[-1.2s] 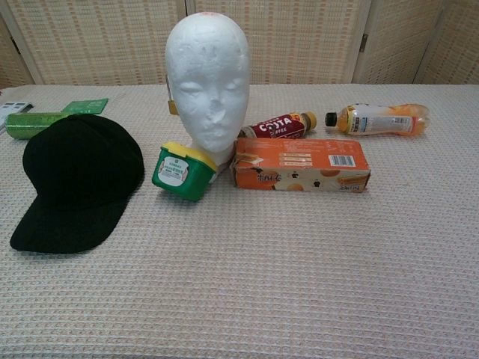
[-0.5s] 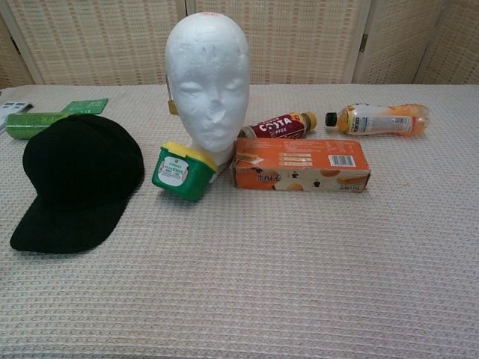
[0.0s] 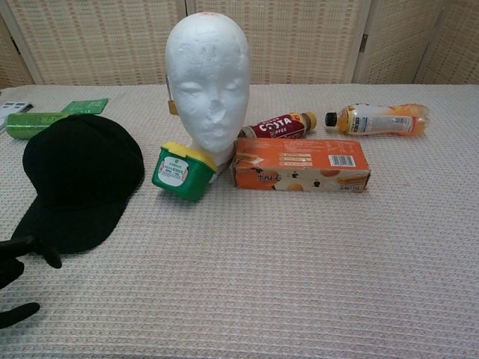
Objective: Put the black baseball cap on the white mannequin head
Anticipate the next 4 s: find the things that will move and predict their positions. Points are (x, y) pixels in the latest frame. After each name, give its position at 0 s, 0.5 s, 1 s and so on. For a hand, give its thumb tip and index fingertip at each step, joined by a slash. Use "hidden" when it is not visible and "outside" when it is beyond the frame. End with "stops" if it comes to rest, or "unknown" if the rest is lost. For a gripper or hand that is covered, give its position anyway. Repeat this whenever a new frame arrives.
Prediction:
black baseball cap: (78, 182) (78, 182) (78, 182) (80, 174) (73, 120) (80, 44) (136, 4) (199, 26) (216, 54)
left robot hand: (37, 307)/(58, 266) (64, 280)/(90, 245) (54, 257)/(77, 225) (42, 233)/(59, 214) outside outside outside (148, 46)/(167, 30) (166, 84)/(187, 66)

